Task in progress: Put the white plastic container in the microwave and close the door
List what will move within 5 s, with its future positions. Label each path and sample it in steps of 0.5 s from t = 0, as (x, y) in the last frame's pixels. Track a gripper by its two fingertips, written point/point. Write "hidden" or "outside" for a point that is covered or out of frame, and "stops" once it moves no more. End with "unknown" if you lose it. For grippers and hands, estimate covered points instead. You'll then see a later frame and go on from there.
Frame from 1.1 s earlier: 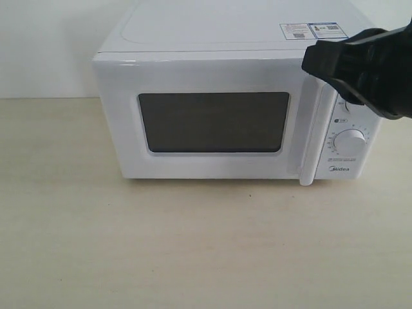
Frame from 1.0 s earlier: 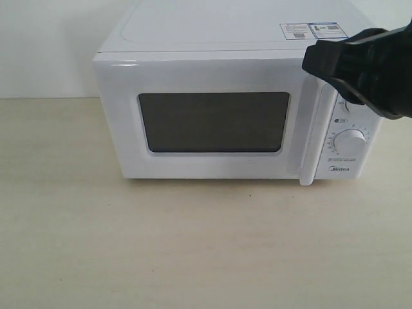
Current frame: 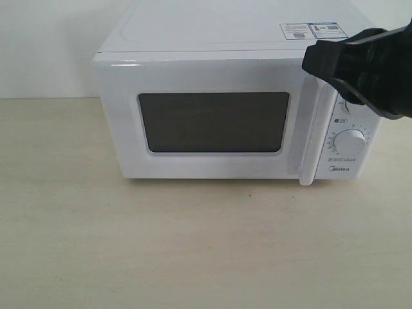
robot's right gripper: (310, 56)/(310, 56) (310, 56)/(310, 56) (310, 56)/(310, 56) outside outside outside outside outside stops

